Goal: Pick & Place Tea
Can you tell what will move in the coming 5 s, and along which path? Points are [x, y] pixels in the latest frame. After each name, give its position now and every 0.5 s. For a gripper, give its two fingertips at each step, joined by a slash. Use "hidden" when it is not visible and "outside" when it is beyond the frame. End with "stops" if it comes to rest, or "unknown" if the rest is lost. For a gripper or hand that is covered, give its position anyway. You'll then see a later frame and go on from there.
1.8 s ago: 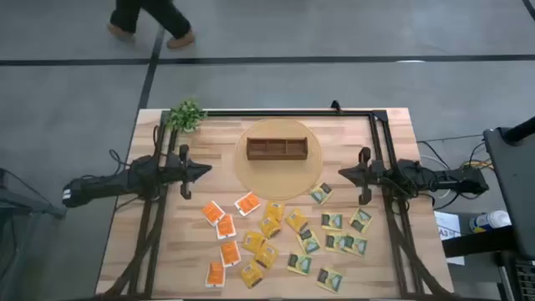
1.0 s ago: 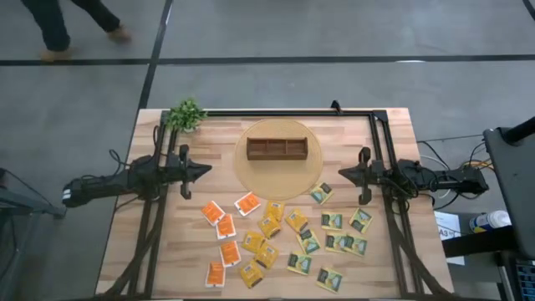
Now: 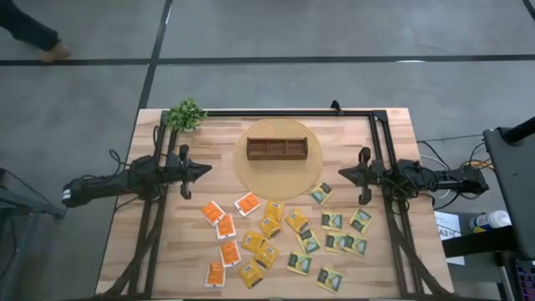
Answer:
robot's right gripper: [338, 172]/[338, 172] [338, 172]/[338, 172] [348, 161]/[348, 161] [379, 138]/[379, 138] [369, 127]/[369, 127] [333, 128]/[334, 128] [317, 127]/[317, 127] [311, 152]/[311, 151] [326, 174]/[324, 165] [333, 185]/[328, 173] [335, 192]/[327, 180]

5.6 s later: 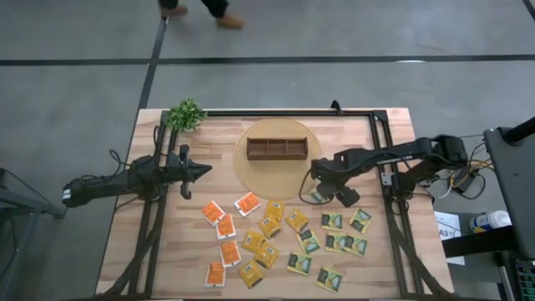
robot's right gripper: [332, 195]/[323, 185] [328, 194]/[320, 184] [324, 195]/[322, 183] [320, 197]/[326, 188] [314, 192]/[321, 185] [317, 193]/[320, 182] stops

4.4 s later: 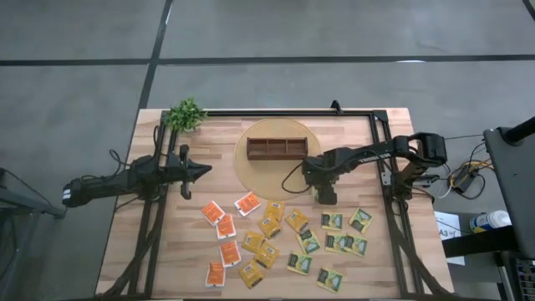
robot's right gripper: [320, 192]/[320, 182] [321, 191]/[321, 188] [317, 180]/[317, 180] [302, 143]/[302, 143] [297, 133]/[297, 133] [296, 134]/[296, 134] [296, 136]/[296, 136] [298, 138]/[298, 138] [298, 140]/[298, 135] [297, 130]/[297, 124] [305, 142]/[307, 135]

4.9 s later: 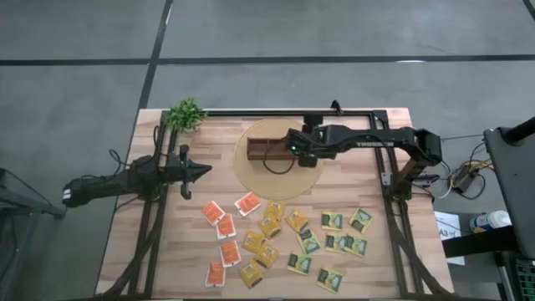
robot's right gripper: [303, 139]/[304, 132] [315, 165]/[316, 158] [329, 197]/[330, 190] [331, 221]/[329, 214] [329, 214]/[323, 211] [328, 219]/[321, 216] [327, 220]/[318, 216] [329, 220]/[318, 216] [328, 221]/[317, 217] [329, 222]/[318, 218] [327, 221]/[323, 220]

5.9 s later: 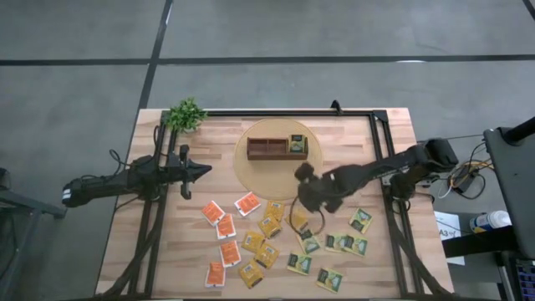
robot's right gripper: [307, 186]/[307, 186] [297, 136]/[297, 136] [295, 129]/[295, 129] [297, 131]/[297, 131] [297, 135]/[297, 135] [297, 138]/[297, 137] [299, 138]/[300, 133] [303, 135]/[304, 129] [317, 172]/[316, 164] [334, 192]/[332, 184] [342, 214]/[341, 206]

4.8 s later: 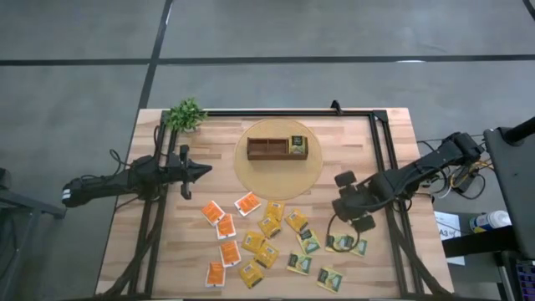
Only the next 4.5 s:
robot's right gripper: [344, 209]/[341, 202] [348, 225]/[349, 218] [353, 228]/[355, 221] [351, 230]/[354, 223] [343, 230]/[340, 223] [326, 220]/[319, 217] [329, 212]/[322, 211] [336, 217]/[329, 218] [357, 229]/[352, 231] [366, 229]/[361, 232]

